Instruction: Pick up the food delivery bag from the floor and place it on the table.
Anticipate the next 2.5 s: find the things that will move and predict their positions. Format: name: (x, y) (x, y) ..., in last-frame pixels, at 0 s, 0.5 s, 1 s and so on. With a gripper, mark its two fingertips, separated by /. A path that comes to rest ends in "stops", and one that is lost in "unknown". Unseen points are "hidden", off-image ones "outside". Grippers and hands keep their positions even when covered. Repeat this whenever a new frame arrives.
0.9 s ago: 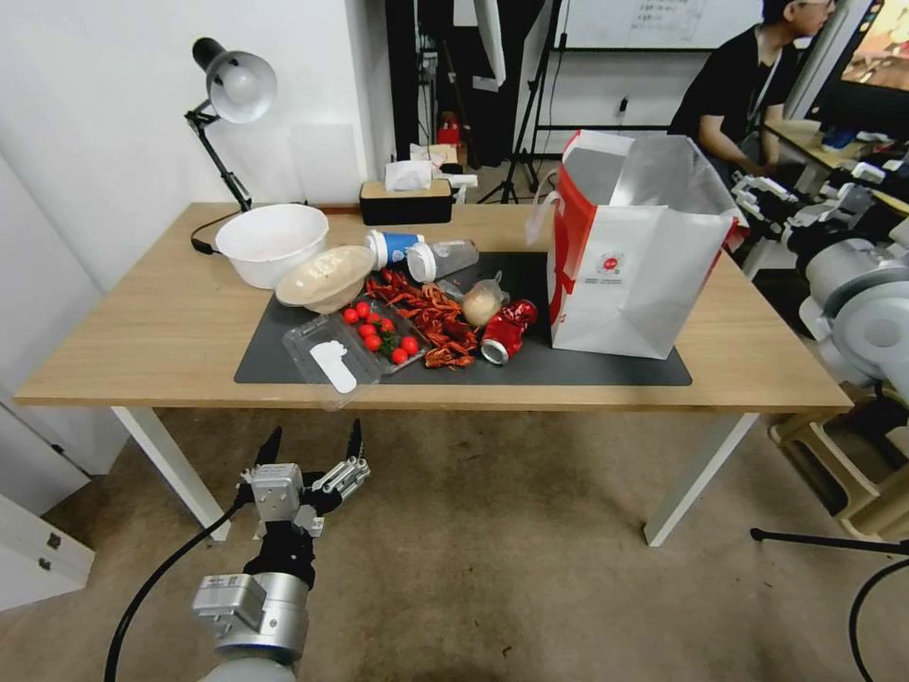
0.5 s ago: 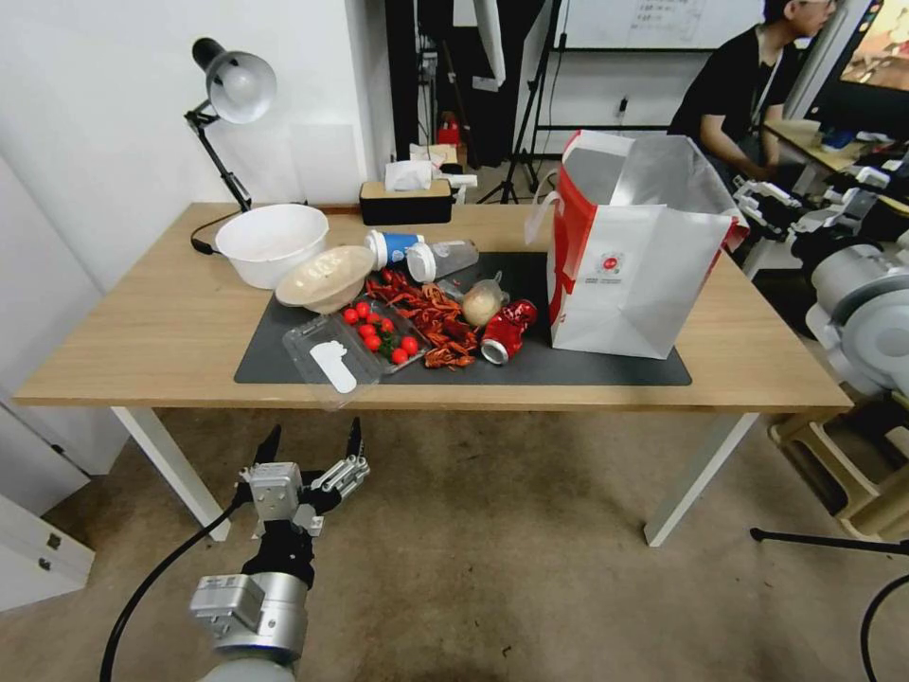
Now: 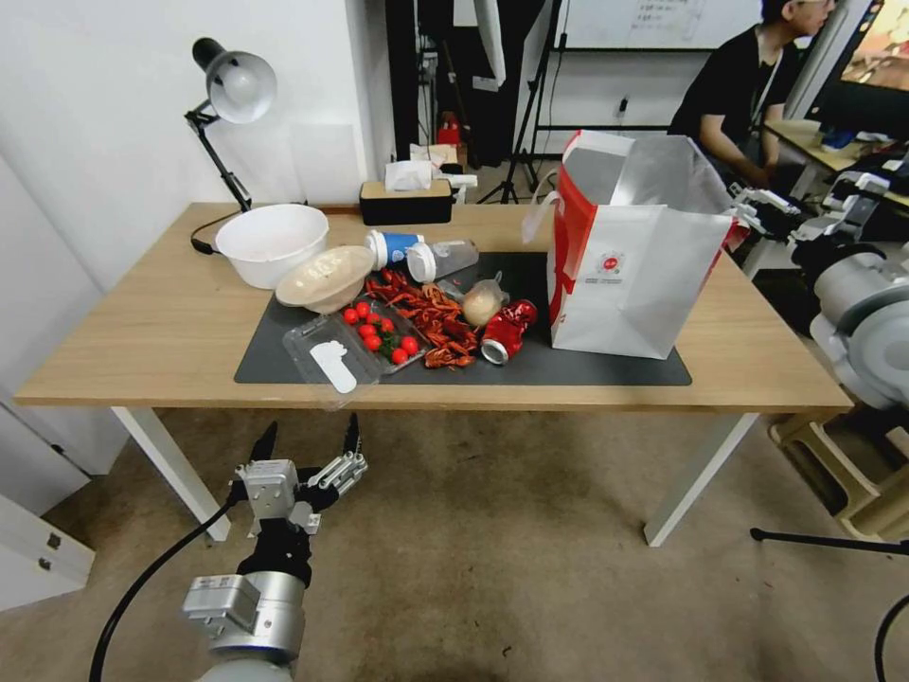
robot's right gripper: (783, 196)/(728, 173) (766, 205)/(698, 202) (729, 269)/(656, 280) (709, 398)/(641, 403) (708, 409)/(642, 410) (702, 404)/(636, 408)

